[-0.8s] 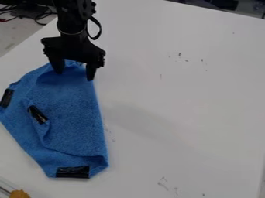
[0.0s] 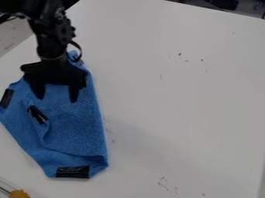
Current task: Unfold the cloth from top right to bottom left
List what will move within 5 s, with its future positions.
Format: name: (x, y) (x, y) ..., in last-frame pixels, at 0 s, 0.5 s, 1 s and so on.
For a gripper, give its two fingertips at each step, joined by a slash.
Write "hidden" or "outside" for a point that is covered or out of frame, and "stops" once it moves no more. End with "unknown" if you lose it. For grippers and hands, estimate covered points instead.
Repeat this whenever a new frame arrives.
blue cloth with black tape: (59, 117) (59, 117) (59, 117) (59, 117) (58, 117) (61, 116) (73, 112) (82, 111) (88, 112) stops
black robot gripper: (41, 99)/(73, 103) (39, 108)/(62, 110) (37, 117)/(50, 118) (35, 124)/(41, 123) (39, 95)/(44, 95) (80, 83)/(85, 82) (122, 84)/(127, 83) (149, 91)/(154, 90) (155, 99)/(170, 97) (137, 93)/(165, 93) (118, 89)/(150, 90)

